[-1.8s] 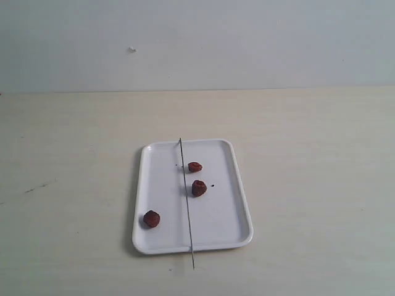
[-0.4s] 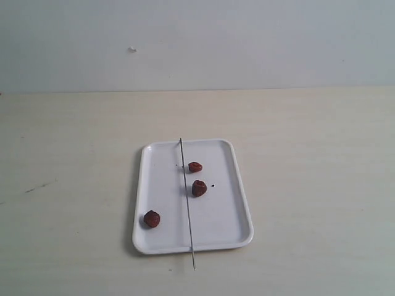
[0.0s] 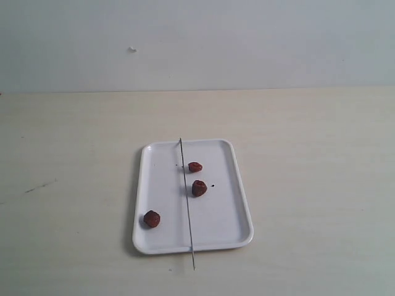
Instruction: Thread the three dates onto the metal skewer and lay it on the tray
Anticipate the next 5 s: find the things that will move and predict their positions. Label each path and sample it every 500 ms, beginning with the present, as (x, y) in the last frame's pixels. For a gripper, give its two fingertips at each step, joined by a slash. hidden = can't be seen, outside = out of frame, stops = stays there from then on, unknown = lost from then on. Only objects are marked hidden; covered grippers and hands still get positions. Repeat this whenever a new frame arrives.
robot's right gripper: outside (245, 52)/(245, 52) (226, 59)/(227, 59) (263, 84)/(272, 68) (208, 146)/(224, 140) (191, 199)/(214, 195) (176, 218)/(199, 212) (178, 223)/(201, 219) (180, 222)/(200, 219) (180, 224)/(200, 220) (189, 226)/(191, 226)

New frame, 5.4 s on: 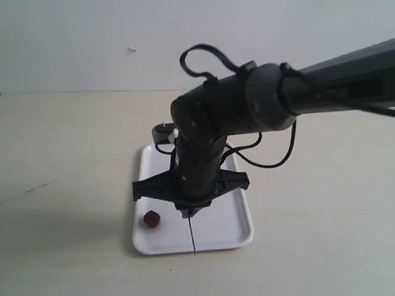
thin metal skewer: (186, 190) (214, 73) (278, 56) (298, 51) (305, 58) (301, 69) (292, 88) (279, 111) (278, 112) stops
robot's left gripper: outside outside outside outside (41, 67)/(42, 67) outside (80, 184)/(82, 185) (132, 201)/(154, 209) (144, 210)/(172, 216) (141, 205)/(166, 214) (142, 213)/(168, 222)
robot's right gripper: (186, 214)/(187, 214) (213, 97)/(214, 97) (274, 67)/(275, 66) (317, 73)/(318, 72) (312, 79)/(314, 78) (311, 77)/(312, 76) (309, 130)/(310, 129) (303, 138)/(304, 137) stops

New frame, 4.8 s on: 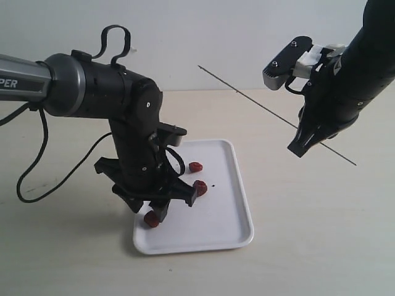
thin metal skewer: (277, 115) (276, 114) (276, 113) (274, 111) (272, 109) (253, 105) (210, 149) (183, 162) (177, 158) (179, 157) (180, 155)
dark red date: (152, 219) (152, 219) (151, 220) (151, 220) hidden (148, 117) (112, 75) (117, 78) (118, 78) (121, 77) (123, 78)
robot's left gripper: (140, 210)/(166, 219) (146, 213)/(171, 223) (146, 218)/(171, 227) (151, 224)/(165, 229) (149, 196)/(159, 199) (150, 121)/(157, 117) (118, 76)/(123, 67) (122, 81)/(127, 71) (123, 80)/(128, 70) (126, 80)/(130, 69) (132, 81)/(136, 71)
robot's right gripper: (302, 138)/(303, 137) (301, 137)/(302, 136) (301, 136)/(301, 135) (300, 135)/(301, 134) (299, 133)/(300, 133) (273, 135)/(274, 134) (225, 176)/(226, 176) (197, 192)/(198, 192) (191, 190)/(192, 190) (192, 188)/(193, 188) (191, 185)/(192, 185)

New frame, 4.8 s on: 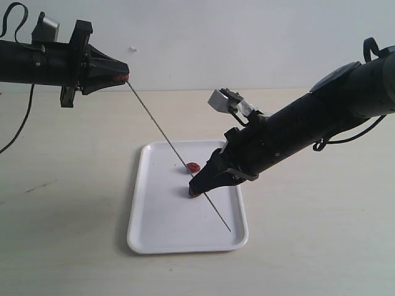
thin metal skewer: (179, 156) (181, 154) (178, 157) (177, 157) (172, 151) (165, 134) (156, 115) (144, 120) (177, 97) (215, 77) (241, 75)
dark red date: (121, 77) (127, 79) (121, 81) (121, 82) (120, 81) (120, 80) (120, 78) (121, 79) (156, 63) (196, 48) (220, 47)
robot's left gripper: (127, 80)/(131, 70) (135, 82)/(140, 72) (134, 81)/(139, 72) (134, 83)/(139, 74) (134, 82)/(138, 75) (135, 82)/(138, 75) (135, 78)/(138, 71) (134, 79)/(138, 71) (129, 84)/(141, 63) (124, 105)/(139, 91) (163, 142)/(184, 143)
robot's right gripper: (192, 187)/(193, 187) (191, 183)/(192, 183) (193, 189)/(194, 188) (192, 189)/(193, 189) (188, 183)/(189, 183) (175, 157)/(176, 157) (166, 134)/(166, 134) (151, 139)/(152, 139) (166, 140)/(167, 140) (224, 103)/(225, 103) (266, 99)/(266, 99)

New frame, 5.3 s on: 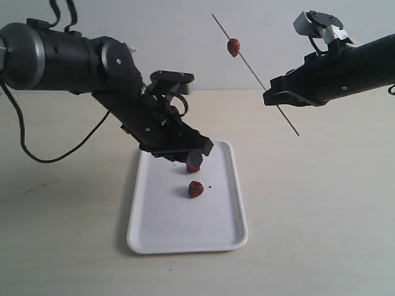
thin metal skewer: (256, 75) (249, 78) (248, 78) (248, 78) (248, 77) (248, 76) (248, 76) (247, 77) (247, 77) (247, 78) (253, 100)
dark red date: (233, 47) (225, 51) (225, 51) (225, 50) (225, 50) (225, 49) (225, 49) (224, 49) (224, 49) (222, 50) (222, 77)
dark red date: (196, 189) (196, 189) (196, 189) (195, 189) (194, 189) (193, 189) (188, 189) (188, 189) (187, 190) (188, 190) (190, 146)
robot's left gripper: (178, 159)/(203, 165) (173, 163)/(201, 170) (181, 164)/(209, 172) (183, 176)/(209, 186) (184, 184)/(209, 193) (184, 185)/(208, 194) (186, 188)/(202, 195) (186, 188)/(202, 195) (187, 190)/(200, 195) (186, 191)/(198, 197) (195, 146)/(205, 143)
robot's right gripper: (265, 99)/(266, 99) (259, 103)/(260, 103) (259, 103)/(260, 103) (258, 102)/(259, 102) (258, 102)/(259, 102) (258, 102)/(259, 102) (258, 101)/(259, 101) (258, 101)/(259, 101) (258, 101)/(258, 101) (257, 102)/(258, 102) (271, 121)/(272, 120)

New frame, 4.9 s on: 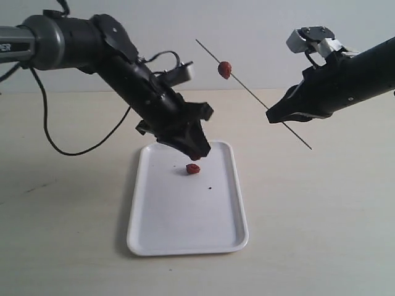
thin metal skewer: (254, 94) (248, 124) (242, 136) (234, 133) (232, 129) (233, 127) (233, 127) (232, 127) (230, 127) (224, 122) (213, 110)
dark red date: (225, 70) (213, 104) (204, 120) (197, 116) (195, 111) (197, 110) (196, 110) (195, 110) (192, 110) (188, 105) (181, 93)
dark red date: (196, 155) (167, 113) (154, 93) (145, 87) (141, 85) (143, 84) (145, 83) (146, 84) (144, 83) (145, 80) (151, 74)
robot's left gripper: (198, 158)/(209, 157) (171, 103)/(178, 95) (158, 94)/(164, 85) (144, 88)/(150, 79) (145, 87)/(150, 78) (147, 87)/(152, 77) (151, 86)/(157, 76) (151, 86)/(157, 76) (148, 85)/(154, 76) (148, 85)/(153, 75) (155, 73)/(159, 62)
robot's right gripper: (268, 117)/(269, 117) (273, 146)/(273, 146) (267, 157)/(268, 157) (263, 152)/(263, 152) (259, 151)/(259, 151) (260, 149)/(260, 148) (260, 149)/(260, 149) (258, 149)/(259, 149) (257, 150)/(257, 150) (253, 145)/(254, 145) (243, 136)/(244, 136)

